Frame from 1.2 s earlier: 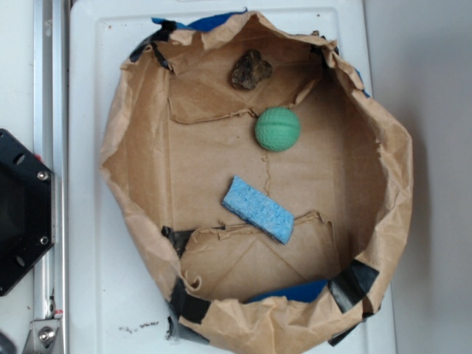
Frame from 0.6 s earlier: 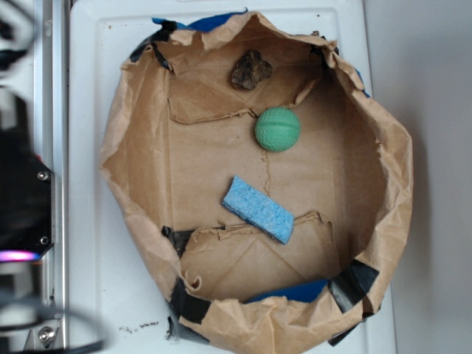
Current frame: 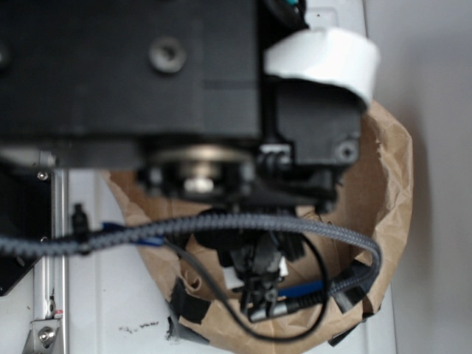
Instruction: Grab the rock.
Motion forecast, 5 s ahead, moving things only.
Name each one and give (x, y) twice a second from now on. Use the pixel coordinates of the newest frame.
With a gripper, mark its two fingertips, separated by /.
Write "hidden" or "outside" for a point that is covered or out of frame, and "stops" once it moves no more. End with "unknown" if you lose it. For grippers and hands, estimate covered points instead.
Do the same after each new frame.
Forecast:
black robot gripper: (192, 140)/(288, 133) (192, 141)/(282, 128) (191, 143)/(252, 102) (202, 141)/(248, 87) (206, 140)/(251, 85) (231, 137)/(259, 74) (244, 135)/(263, 69) (248, 128)/(261, 64) (242, 105)/(251, 46) (244, 103)/(251, 48) (245, 102)/(251, 50)

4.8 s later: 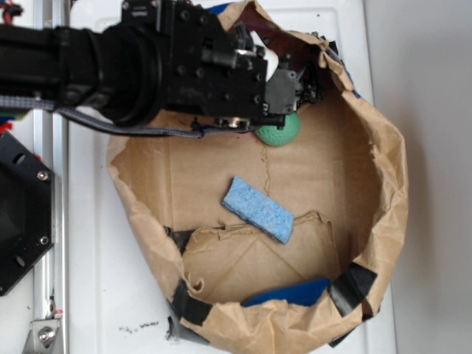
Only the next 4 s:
green ball: (277, 124) (276, 124) (278, 125) (279, 126) (280, 123) (282, 119) (279, 118) (274, 122) (265, 147)
black robot gripper: (245, 102)/(251, 50) (245, 102)/(251, 50) (246, 101)/(252, 49) (246, 100)/(252, 49) (250, 100)/(249, 49) (256, 100)/(246, 50) (254, 94)/(244, 53) (248, 90)/(243, 58) (228, 97)/(239, 65)

